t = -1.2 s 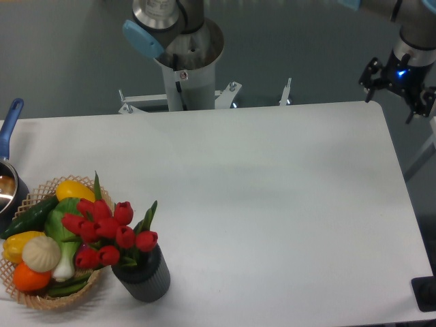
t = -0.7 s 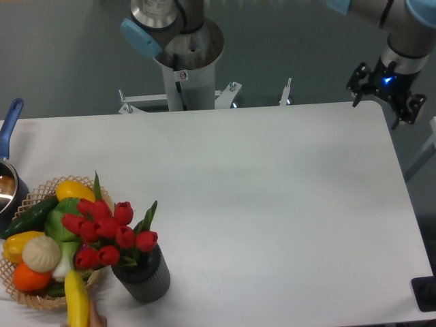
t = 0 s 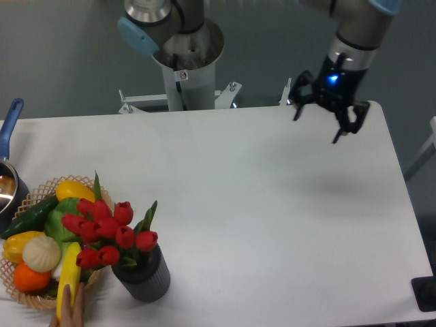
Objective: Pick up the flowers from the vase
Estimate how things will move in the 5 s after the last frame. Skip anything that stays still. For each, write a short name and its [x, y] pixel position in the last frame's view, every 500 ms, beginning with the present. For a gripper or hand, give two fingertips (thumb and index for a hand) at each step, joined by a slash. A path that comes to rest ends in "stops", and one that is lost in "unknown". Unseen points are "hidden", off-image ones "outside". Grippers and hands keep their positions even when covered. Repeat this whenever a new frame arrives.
red tulip bouquet: [112, 233] [112, 233] [112, 233] [112, 233] [112, 233] [112, 233] [109, 232] [103, 231] [97, 226] [93, 211] [89, 193]
yellow banana: [68, 281] [60, 284] [52, 281] stops
dark gray ribbed vase: [142, 269] [142, 269] [142, 269] [142, 269] [142, 269] [142, 269] [139, 265] [134, 258] [132, 252] stops
human hand: [54, 315]/[67, 286] [49, 314]/[64, 294] [39, 314]/[50, 293] [29, 321]/[41, 289] outside outside outside outside outside outside outside
gripper: [334, 139]/[297, 119] [263, 165]/[231, 138] [183, 206]/[157, 170] [166, 220]/[142, 181] [155, 242]/[134, 203] [140, 254]/[121, 213] [120, 248]/[110, 225] [116, 244]/[112, 234] [118, 241]/[113, 230] [113, 224]/[107, 212] [107, 209]/[100, 195]

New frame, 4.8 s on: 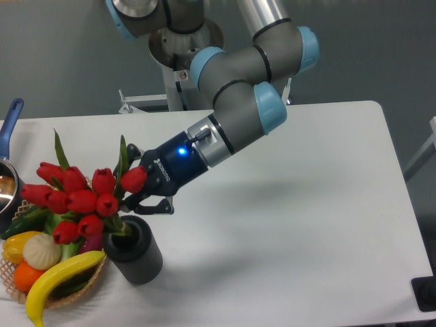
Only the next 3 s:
red tulip bouquet: [89, 200] [98, 181] [133, 168] [191, 174] [252, 203] [281, 208] [292, 204]
gripper: [108, 214]/[101, 201] [120, 201]/[111, 186] [140, 189]/[130, 174] [214, 189]/[203, 178] [271, 209]/[260, 202] [306, 201]/[294, 196] [312, 192]/[301, 187]

